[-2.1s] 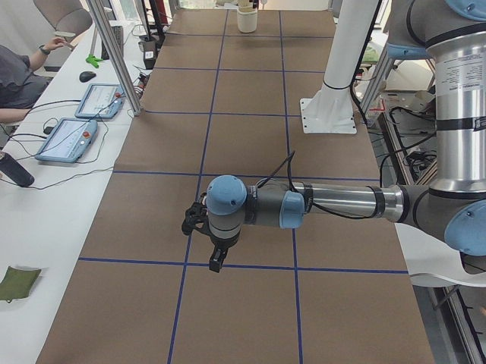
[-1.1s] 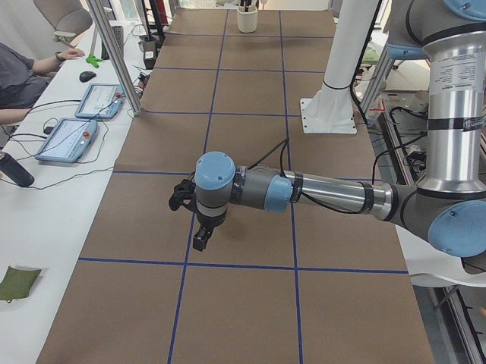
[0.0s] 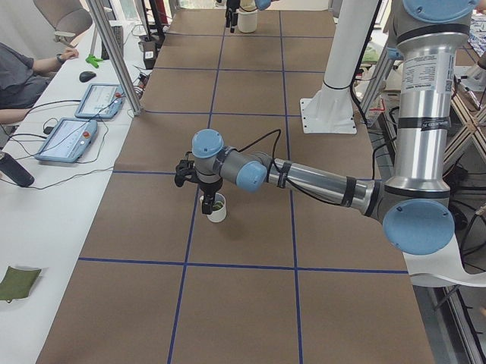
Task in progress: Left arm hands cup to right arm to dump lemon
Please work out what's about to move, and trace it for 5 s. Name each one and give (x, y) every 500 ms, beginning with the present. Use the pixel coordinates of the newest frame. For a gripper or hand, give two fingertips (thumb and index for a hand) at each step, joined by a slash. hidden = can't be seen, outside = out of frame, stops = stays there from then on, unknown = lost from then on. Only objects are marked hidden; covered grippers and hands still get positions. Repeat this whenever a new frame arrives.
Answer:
white cup with handle: (216, 209) (216, 209) (216, 209) (216, 208) (216, 203) (217, 198) (211, 173) (201, 136) (191, 100) (198, 87) (204, 76)
robot's left gripper: (207, 212)/(211, 191) (200, 220)/(204, 200) (207, 217)/(212, 197) (214, 222)/(218, 204) (215, 214)/(216, 209) (215, 204)/(215, 203) (209, 177)/(209, 177) (200, 135)/(200, 135) (197, 99)/(197, 98) (207, 84)/(207, 84) (212, 74)/(212, 73)
robot's right gripper: (232, 35)/(228, 30) (233, 37)/(228, 32) (233, 37)/(228, 32) (233, 37)/(229, 32) (233, 37)/(229, 32) (232, 38)/(227, 33) (226, 40)/(218, 36) (209, 44)/(201, 37) (211, 60)/(202, 50) (221, 70)/(210, 57) (224, 74)/(215, 60)

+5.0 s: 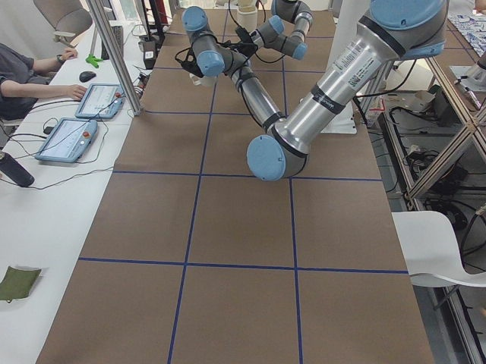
white cup with handle: (204, 76) (208, 73) (212, 70) (215, 66) (216, 66) (217, 65) (216, 59) (215, 54) (214, 48) (216, 35) (220, 24)
robot's left gripper: (212, 74)/(212, 74) (220, 67)/(219, 67) (224, 65)/(223, 65) (225, 64)/(224, 64) (226, 63)/(225, 63) (230, 64)/(224, 60) (226, 70)/(211, 57) (214, 100)/(202, 83) (204, 141)/(199, 121) (198, 178)/(202, 157) (194, 190)/(202, 170)
robot's right gripper: (224, 74)/(214, 60) (225, 74)/(215, 59) (224, 74)/(215, 59) (224, 73)/(214, 59) (224, 74)/(215, 60) (224, 74)/(215, 61) (224, 74)/(215, 60) (222, 66)/(215, 53) (217, 58)/(212, 47) (217, 47)/(213, 38) (225, 32)/(222, 26)

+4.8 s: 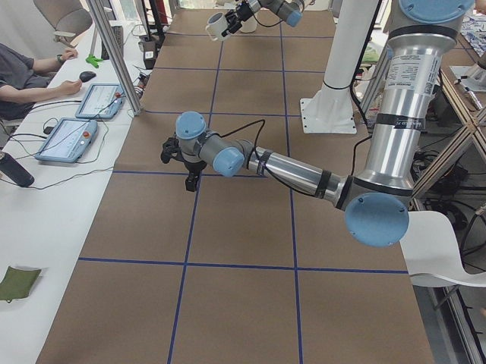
white cup with handle: (217, 27) (226, 18) (233, 10) (237, 7) (241, 4) (245, 1) (245, 1) (245, 1) (245, 1) (245, 1) hidden
human hand on the left: (73, 57)/(77, 55) (73, 57)/(77, 55) (73, 57)/(77, 55) (73, 57)/(77, 55) (73, 57)/(77, 55) (71, 57)/(75, 55) (61, 57)/(63, 55) (51, 58)/(51, 56) (41, 58)/(38, 57) (34, 58)/(31, 58) (32, 58)/(29, 58)
human hand on the right: (77, 81)/(82, 83) (78, 81)/(83, 83) (79, 82)/(84, 84) (79, 83)/(85, 86) (80, 85)/(86, 88) (78, 85)/(84, 89) (64, 77)/(71, 80) (51, 69)/(57, 71) (38, 61)/(44, 63) (30, 59)/(36, 62) (27, 59)/(33, 62)
robot's right gripper: (222, 36)/(219, 29) (232, 25)/(228, 20) (238, 15)/(235, 14) (243, 5)/(242, 9) outside/(245, 4) outside/(248, 3) outside outside outside outside outside

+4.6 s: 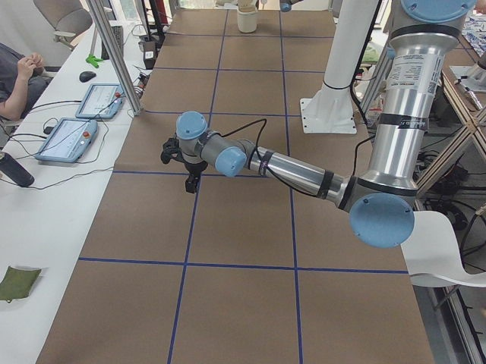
white cup with handle: (245, 1) hidden hidden hidden (210, 27) (203, 45) hidden hidden hidden (207, 74) (207, 74)
robot's left gripper: (194, 190)/(203, 170) (195, 192)/(203, 171) (198, 195)/(206, 175) (199, 184)/(205, 164) (207, 154)/(212, 134) (210, 127)/(210, 108) (212, 106)/(206, 88) (212, 92)/(203, 76) (214, 85)/(205, 70) (214, 83)/(208, 71) (215, 82)/(211, 74)
robot's right gripper: outside outside outside (221, 4)/(219, 8) (216, 31)/(211, 29) (210, 53)/(203, 48) (208, 70)/(200, 60) (209, 80)/(203, 67) (212, 84)/(206, 70) stops

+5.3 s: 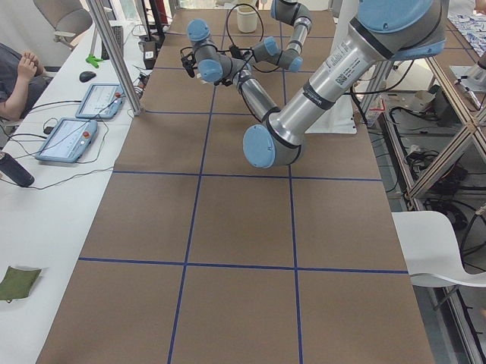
white cup with handle: (207, 74) (207, 74) (207, 74) (207, 74) (207, 75) (206, 78) (203, 83) (204, 110) (206, 137) (210, 163) (214, 189)
robot's left gripper: (216, 82)/(213, 75) (215, 80)/(214, 77) (215, 79)/(214, 78) (215, 79)/(215, 79) (215, 81)/(214, 80) (213, 84)/(212, 83) (209, 89)/(209, 88) (210, 109)/(210, 108) (208, 146)/(208, 145) (211, 185)/(211, 184) (213, 204)/(213, 203)
robot's right gripper: (214, 84)/(208, 69) (214, 84)/(208, 69) (215, 84)/(209, 68) (218, 83)/(211, 67) (232, 76)/(224, 61) (234, 65)/(226, 50) (218, 61)/(211, 49) (215, 55)/(210, 45) (216, 41)/(211, 31) (218, 24)/(213, 15) (216, 9)/(212, 3)

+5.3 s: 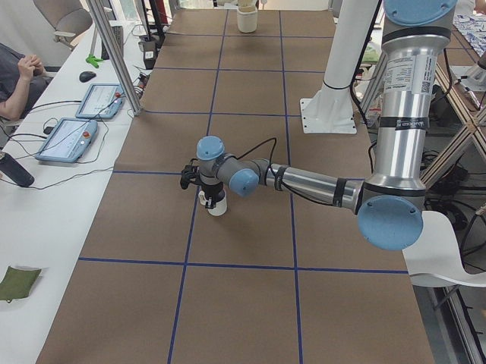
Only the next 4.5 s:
robot's left gripper: (213, 208)/(214, 207) (211, 211)/(214, 201) (200, 229)/(209, 208) (204, 257)/(215, 233) (206, 267)/(216, 241) (206, 266)/(215, 239) (205, 256)/(215, 229) (208, 256)/(218, 230) stops
robot's right gripper: (217, 7)/(213, 1) (219, 8)/(216, 2) (221, 9)/(218, 3) (226, 11)/(223, 5) (230, 12)/(227, 6) (233, 13)/(230, 7) (233, 6)/outside stops

